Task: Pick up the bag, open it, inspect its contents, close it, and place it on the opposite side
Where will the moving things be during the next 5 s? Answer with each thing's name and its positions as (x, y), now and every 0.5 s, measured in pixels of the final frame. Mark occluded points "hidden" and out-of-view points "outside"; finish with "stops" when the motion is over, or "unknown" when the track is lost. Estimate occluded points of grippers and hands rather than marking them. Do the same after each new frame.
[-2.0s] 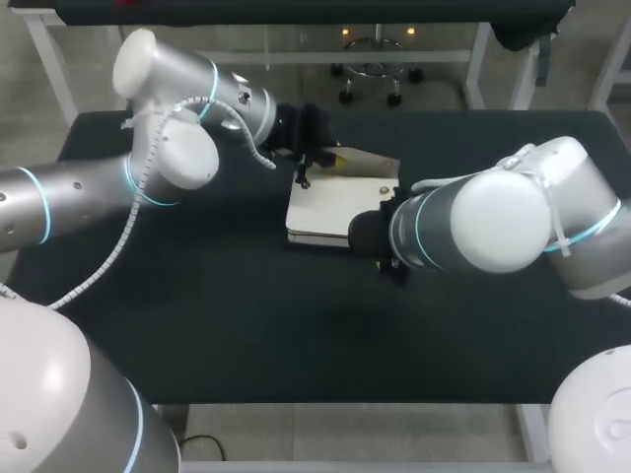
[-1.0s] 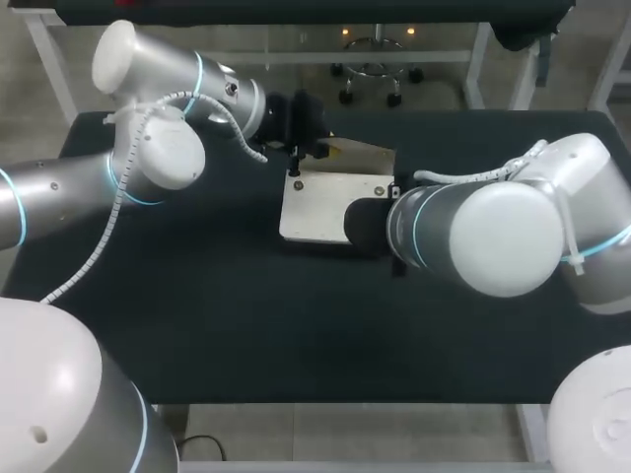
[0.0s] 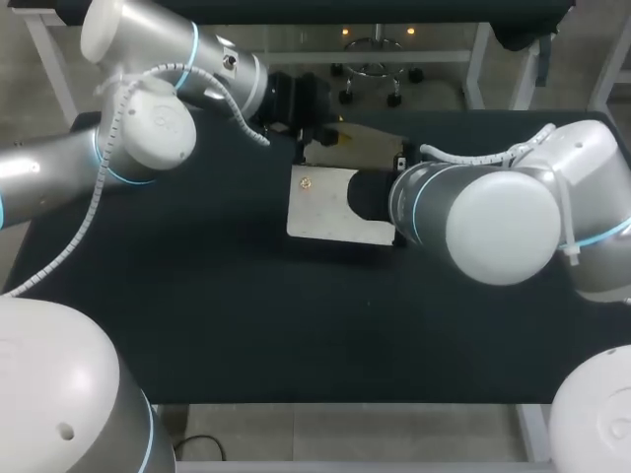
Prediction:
robot's left gripper: (344, 133) (341, 139) (339, 141) (337, 142) stops
robot's right gripper: (389, 185) (383, 174) (378, 167) (375, 165) (377, 168) (375, 172) (377, 174) (375, 174) (374, 184) (371, 187) (370, 189)

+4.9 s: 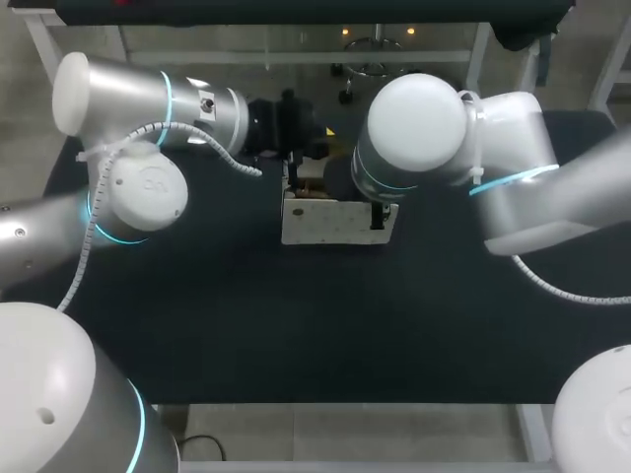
robot's right gripper: (371, 189) (366, 185) (366, 190) (364, 193) (363, 199) (358, 192) stops

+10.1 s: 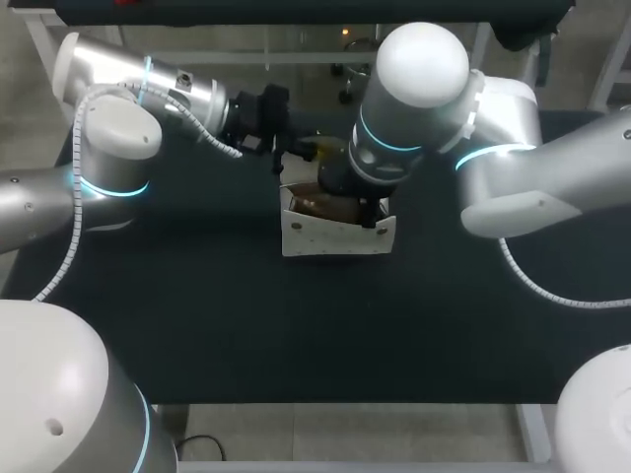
white handbag: (337, 200) (337, 200) (337, 199) (337, 199) (340, 200) (344, 204) (343, 209) (337, 217) (335, 219) (332, 224) (330, 225)
robot's left gripper: (326, 148) (325, 148) (326, 149) (329, 148) (331, 142) (337, 154) (337, 161) (333, 172) (333, 173) (332, 181) (329, 181)
robot's right gripper: (361, 201) (360, 200) (360, 195) (359, 175) (376, 168) (389, 179) (401, 203) (401, 225) (392, 225) (380, 247) (360, 244)

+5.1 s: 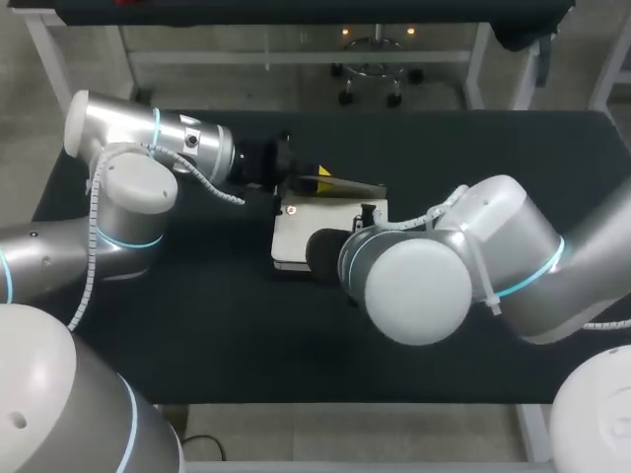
white handbag: (329, 226) (323, 227) (317, 229) (315, 230) (315, 231) (315, 231) (315, 231) (315, 232) stops
robot's left gripper: (327, 181) (317, 183) (312, 185) (312, 185) (313, 190) (315, 191) (315, 192) (316, 197) (311, 208) (311, 203) (306, 199)
robot's right gripper: (354, 245) (348, 259) (349, 260) (348, 257) (352, 255) stops

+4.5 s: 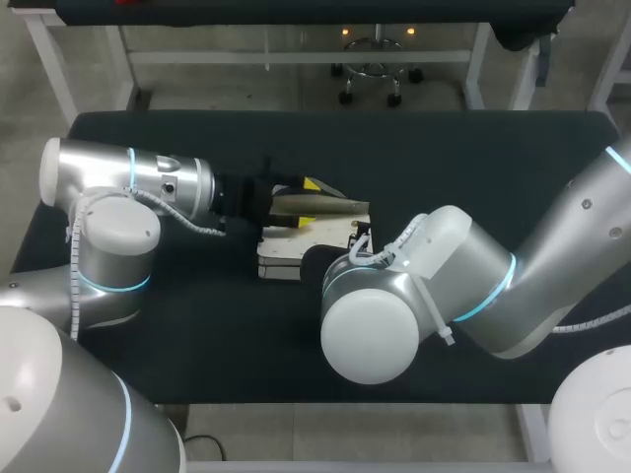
robot's left gripper: (311, 203) (306, 199) (302, 200) (301, 201) (301, 210) (301, 225) (299, 232) (299, 231) (301, 234) (297, 237) (304, 234)

